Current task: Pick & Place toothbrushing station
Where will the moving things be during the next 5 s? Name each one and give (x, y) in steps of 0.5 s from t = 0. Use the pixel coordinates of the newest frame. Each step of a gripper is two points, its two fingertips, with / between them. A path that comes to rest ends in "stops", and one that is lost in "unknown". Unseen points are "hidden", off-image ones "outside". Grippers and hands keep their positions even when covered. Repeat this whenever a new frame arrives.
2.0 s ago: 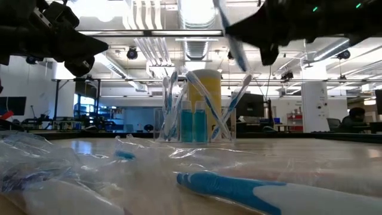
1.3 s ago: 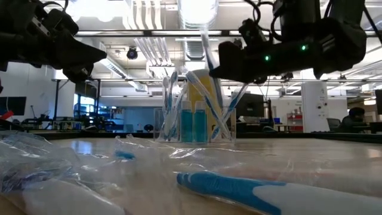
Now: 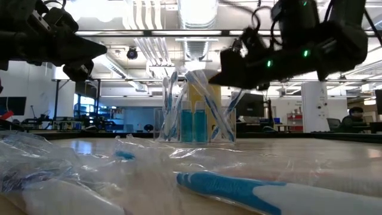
robot's right gripper: (209, 83)/(216, 85) (213, 36)/(220, 40) (187, 37)/(189, 38) (182, 57)/(183, 57) (191, 72)/(191, 72) (198, 51)/(198, 52) (200, 68)/(205, 71) (195, 80)/(201, 83) (207, 102)/(211, 103) (212, 110)/(213, 110) (211, 105)/(212, 105)

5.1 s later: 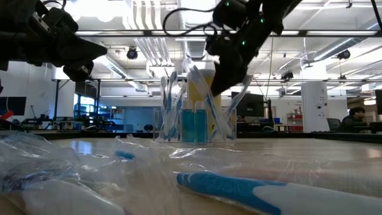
wrapped orange and white toothbrush: (286, 173) (286, 173) (286, 173) (286, 173) (286, 173) (286, 173) (286, 173) (286, 173) (275, 154) (218, 57) (224, 17)
robot's left gripper: (104, 49)/(104, 48) (104, 49)/(104, 49) (102, 51)/(102, 50) (103, 48)/(103, 47) (102, 48)/(102, 48) (100, 48)/(99, 48) (97, 46)/(96, 45) (98, 45)/(97, 44) (98, 45)/(97, 44) (100, 46)/(99, 45) (109, 48)/(108, 47)
robot's right gripper: (209, 97)/(210, 97) (215, 62)/(218, 65) outside outside (313, 15)/(312, 15) (310, 57)/(307, 61) (364, 105)/(322, 129) (354, 178)/(311, 180) (316, 187)/(308, 184) (239, 74)/(239, 74) (226, 23)/(226, 24)

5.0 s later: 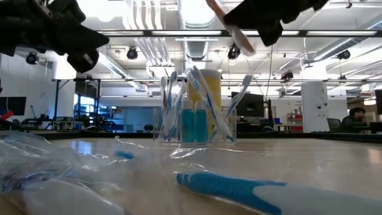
wrapped orange and white toothbrush: (224, 17) (226, 21) (222, 13) (208, 13) (209, 10) (197, 10) (164, 26) (149, 62) (156, 84) (162, 100) (162, 104)
robot's left gripper: (109, 48)/(108, 47) (156, 29)/(152, 18) (190, 14)/outside outside outside outside (155, 20)/(155, 19) (151, 55)/(151, 54) (160, 76)/(161, 76) (167, 99)/(167, 99) (167, 96)/(170, 93)
robot's right gripper: (226, 23)/(226, 24) (225, 24)/(225, 25) (220, 8)/(220, 9) (206, 16)/(207, 17) (207, 14)/(207, 15) (206, 14)/(208, 22) (210, 12)/(212, 21) (215, 1)/(215, 10) outside outside outside

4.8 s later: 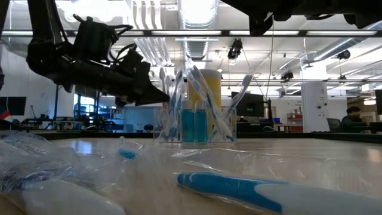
wrapped orange and white toothbrush: (165, 105) (156, 102) stops
robot's left gripper: (168, 101)/(169, 101) (160, 85)/(164, 79) (129, 51)/(126, 41) (97, 45)/(94, 40) (89, 53)/(88, 53) (91, 44)/(91, 44) (91, 46)/(91, 46) (91, 55)/(90, 54) (88, 56)/(88, 55) (84, 55)/(84, 55) (83, 60)/(83, 60)
robot's right gripper: outside outside outside (219, 10)/(219, 10) outside outside (305, 25)/(305, 26) (307, 38)/(306, 39) (306, 44)/(306, 44) (301, 55)/(301, 55) (271, 23)/(271, 24)

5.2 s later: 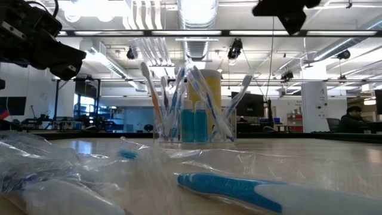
wrapped blue and white toothbrush: (257, 190) (257, 190) (257, 190) (257, 190) (258, 189) (259, 188) (261, 183) (257, 105) (251, 1) hidden (292, 7)
robot's left gripper: (81, 60)/(81, 60) (86, 46)/(85, 46) (86, 46)/(86, 46) (86, 47)/(85, 46) (86, 51)/(86, 50) (86, 56)/(86, 55) (87, 53)/(86, 52) (87, 53)/(86, 52) (87, 50)/(87, 50) (91, 55)/(91, 54) (95, 61)/(95, 61)
robot's right gripper: (255, 13)/(255, 13) (238, 8)/(238, 8) (219, 15)/(223, 27) (170, 95)/(208, 110) (178, 166)/(215, 158) (183, 178)/(222, 170) outside (194, 94)/(195, 94) outside outside outside

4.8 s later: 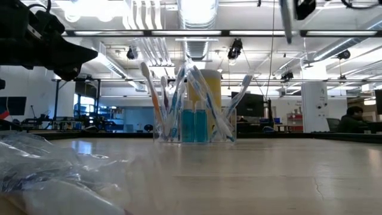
wrapped blue and white toothbrush: (285, 3) (302, 12) (312, 17) (300, 13) (262, 7) (228, 30) (220, 73) (216, 104) (215, 106) stops
robot's left gripper: (95, 61)/(95, 61) (96, 57)/(96, 57) (98, 49)/(98, 49) stops
robot's right gripper: outside outside (316, 0)/(315, 1) outside outside (233, 14)/(233, 14) (219, 60)/(219, 60) (213, 97)/(213, 97) (215, 97)/(215, 97) (217, 85)/(219, 89) (239, 34)/(237, 40)

